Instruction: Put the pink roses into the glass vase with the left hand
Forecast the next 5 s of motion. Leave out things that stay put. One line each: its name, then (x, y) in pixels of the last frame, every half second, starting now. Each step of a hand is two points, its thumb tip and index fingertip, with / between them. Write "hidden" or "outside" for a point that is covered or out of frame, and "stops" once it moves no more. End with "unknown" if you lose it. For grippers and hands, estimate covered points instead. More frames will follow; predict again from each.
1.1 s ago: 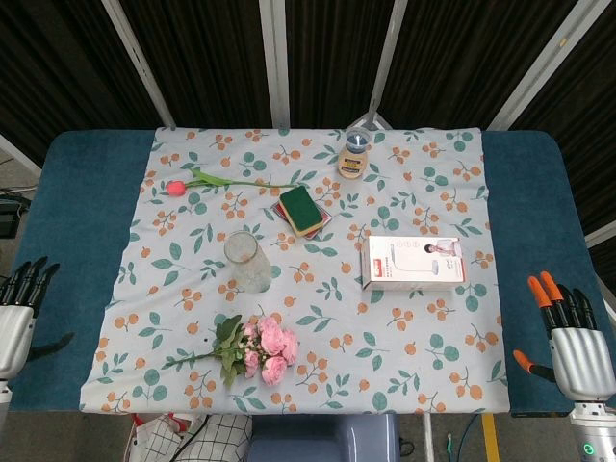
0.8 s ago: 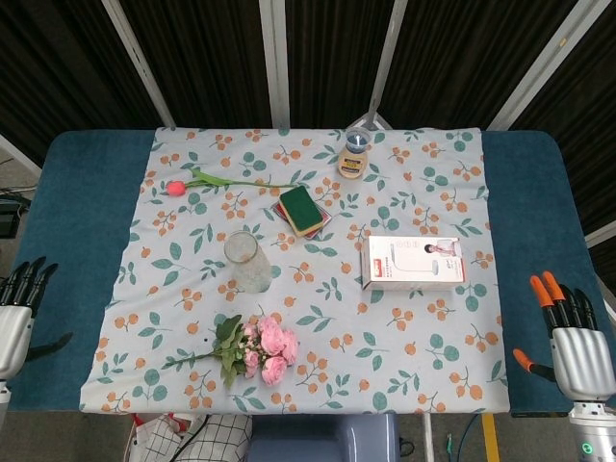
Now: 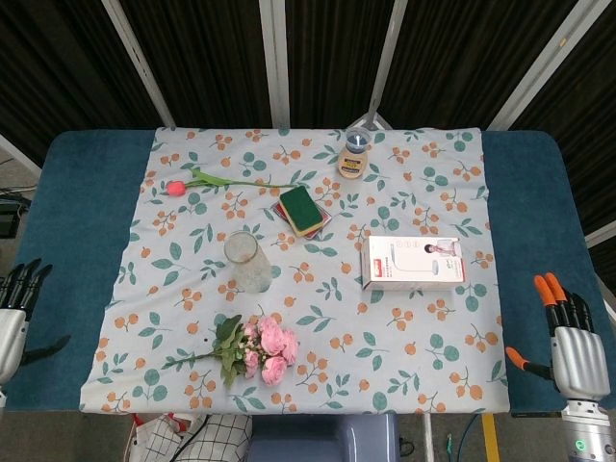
pink rose bouquet: (252, 351) (252, 351) (252, 351) (252, 351) (253, 352) (254, 357) (254, 362) (253, 354) (260, 341) (275, 314) (291, 274)
left robot hand: (70, 336)/(52, 265) (120, 350)/(111, 279) (178, 364)/(182, 294) (219, 375)/(228, 308) (240, 379)/(250, 314) (253, 383)/(266, 324) (255, 379)/(264, 333) (254, 369)/(261, 326) (259, 356)/(265, 308) (263, 334)/(274, 274) (268, 299)/(283, 229)
right robot hand: (506, 347)/(537, 276) (505, 348)/(535, 277) (506, 348)/(536, 276) (507, 347)/(539, 275) (509, 346)/(542, 274) (513, 345)/(549, 273) (514, 344)/(552, 272) (513, 344)/(552, 272) (512, 343)/(551, 272) (514, 341)/(554, 270) (518, 334)/(561, 265)

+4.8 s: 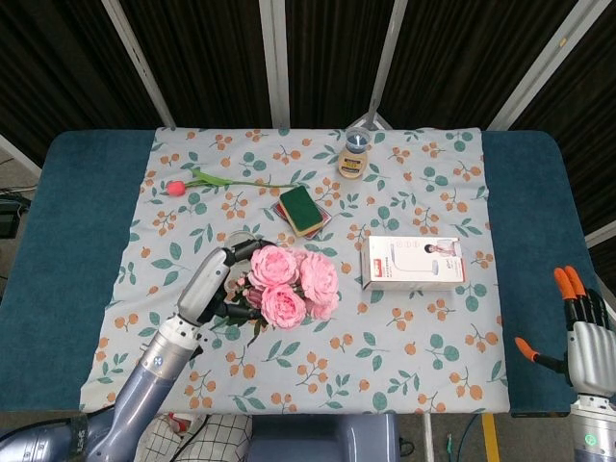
pink rose bouquet: (284, 290) (301, 251) (304, 219) (309, 202) (312, 212) (297, 216) (276, 215) (259, 222) (245, 233) (225, 249) (220, 252)
left robot hand: (264, 315)/(276, 245) (273, 276)/(293, 204) (278, 245)/(295, 172) (283, 228)/(300, 156) (284, 235)/(304, 168) (271, 239)/(290, 174) (250, 238)/(267, 174) (230, 240)/(265, 176) (212, 249)/(252, 176) (184, 267)/(210, 188) (151, 291)/(158, 212)
right robot hand: (516, 338)/(557, 269) (521, 327)/(567, 260) (526, 324)/(576, 258) (532, 321)/(585, 257) (536, 318)/(593, 256) (537, 316)/(597, 254) (538, 315)/(602, 255) (536, 315)/(601, 255) (531, 316)/(594, 255) (523, 318)/(585, 256) (512, 324)/(564, 258)

